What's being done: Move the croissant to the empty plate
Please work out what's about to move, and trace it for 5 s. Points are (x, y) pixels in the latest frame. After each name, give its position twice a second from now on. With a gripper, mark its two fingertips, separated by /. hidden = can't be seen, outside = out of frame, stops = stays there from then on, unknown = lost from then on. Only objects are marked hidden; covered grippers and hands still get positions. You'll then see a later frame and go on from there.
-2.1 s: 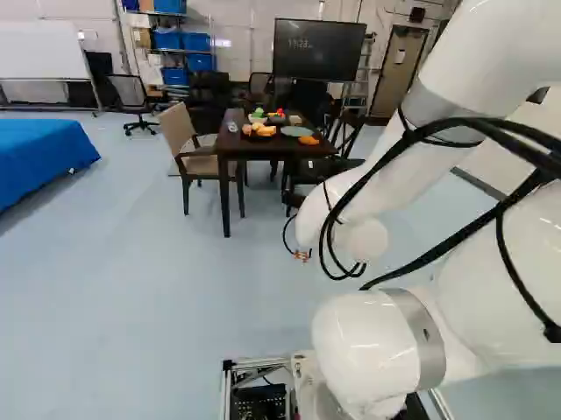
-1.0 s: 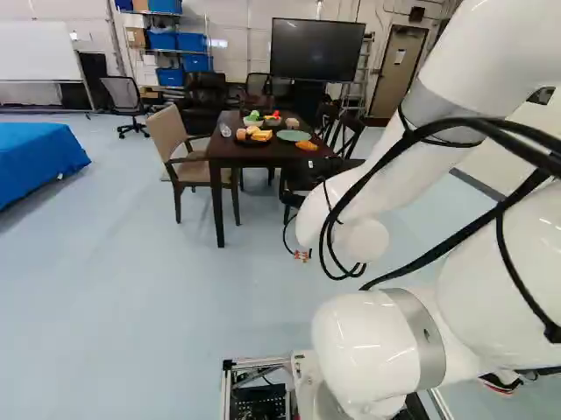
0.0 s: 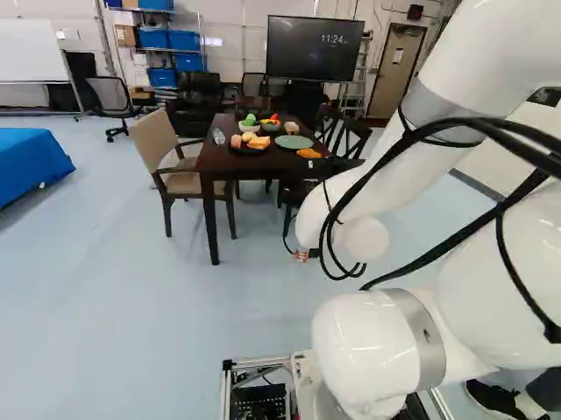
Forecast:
golden croissant: (309, 153) (310, 158) (311, 163) (311, 168) (310, 172) (309, 176) (307, 180) (305, 184) (306, 186) hidden hidden
robot's right gripper: (290, 193)/(327, 192) (290, 193)/(327, 192) (290, 193)/(327, 192) (290, 193)/(327, 192) (290, 193)/(327, 192) (290, 193)/(327, 192) (290, 193)/(327, 192) (290, 193)/(327, 192) (290, 193)/(327, 192) (290, 192)/(328, 191) (293, 177)/(330, 178)

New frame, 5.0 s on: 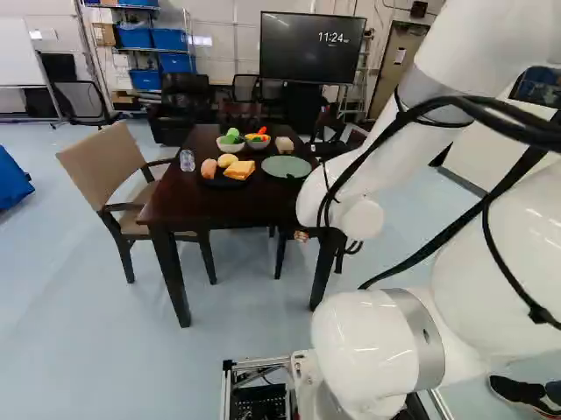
robot's right gripper: (293, 177)/(330, 178) (293, 168)/(329, 169) (291, 162)/(326, 163) (290, 160)/(324, 161) (288, 161)/(321, 161) (289, 164)/(322, 164) (295, 167)/(328, 167) (302, 167)/(335, 167) (301, 170)/(334, 169) stops

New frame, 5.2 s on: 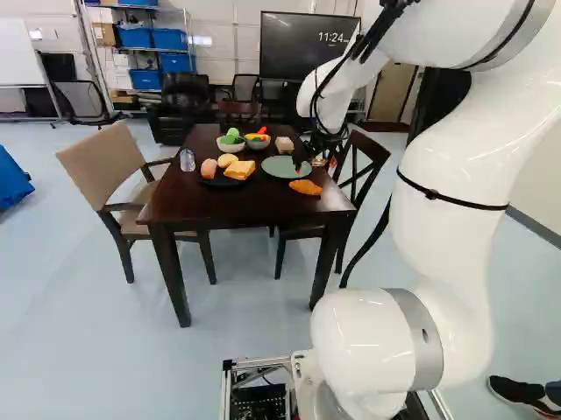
robot's right gripper: (300, 173)/(331, 168) (302, 176)/(329, 165) (304, 179)/(325, 162) (307, 181)/(323, 160) (307, 181)/(323, 160) (306, 181)/(322, 160) (304, 180)/(321, 161) (302, 180)/(320, 161) (299, 180)/(319, 163) (296, 187)/(317, 172) (296, 188)/(316, 173)

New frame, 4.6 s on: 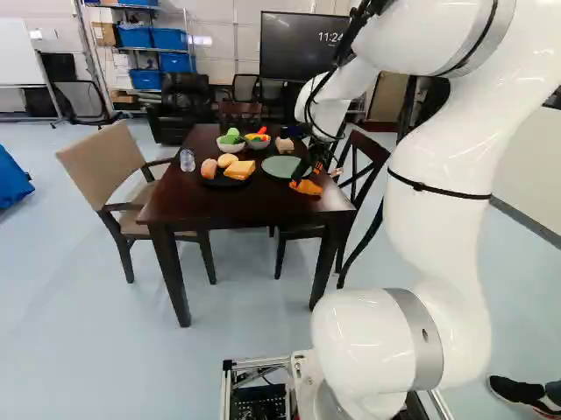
golden croissant: (306, 186) (306, 186) (306, 186) (306, 186) (306, 186) (306, 186) (306, 186) (306, 186) (307, 186) (307, 183) (310, 175)
robot's right gripper: (296, 188)/(316, 173) (296, 188)/(316, 173) (297, 191)/(317, 177) (299, 191)/(319, 177) (299, 191)/(319, 177) (301, 191)/(316, 180) (302, 191)/(315, 181) (302, 190)/(314, 182) (303, 190)/(313, 183) (304, 186)/(314, 179) (305, 178)/(316, 171)

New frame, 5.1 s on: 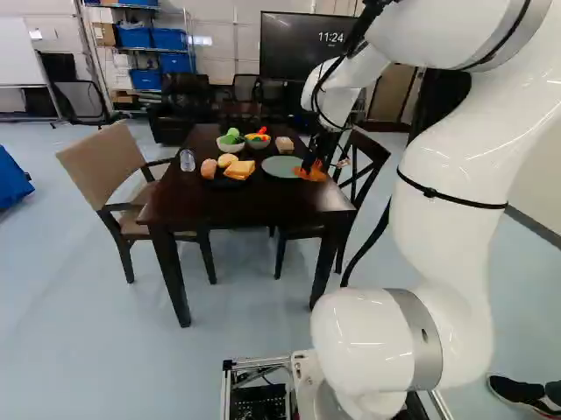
golden croissant: (310, 173) (309, 164) (304, 159) (298, 155) (293, 160) (290, 167) stops
robot's right gripper: (305, 177)/(316, 169) (304, 167)/(315, 159) (301, 162)/(311, 154) (295, 158)/(305, 150) (288, 161)/(297, 154) (287, 166)/(297, 159) (284, 167)/(302, 154) (284, 162)/(303, 148) (286, 158)/(306, 144) (289, 159)/(309, 144) (291, 165)/(312, 149)

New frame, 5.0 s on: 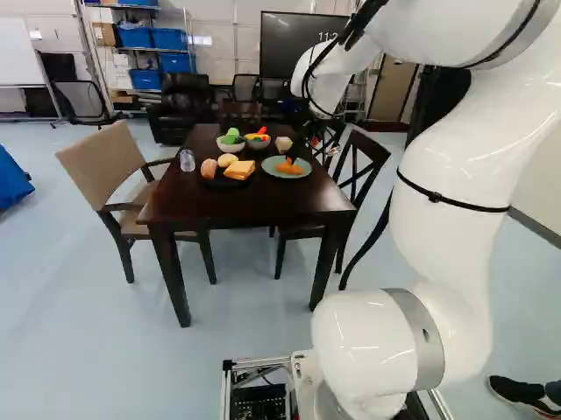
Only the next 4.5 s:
robot's right gripper: (291, 165)/(312, 149) (293, 171)/(315, 154) (296, 178)/(319, 159) (297, 181)/(321, 162) (297, 181)/(321, 162) (296, 183)/(322, 165) (296, 186)/(324, 168) (294, 188)/(325, 173) (293, 190)/(327, 180) (291, 191)/(327, 185)

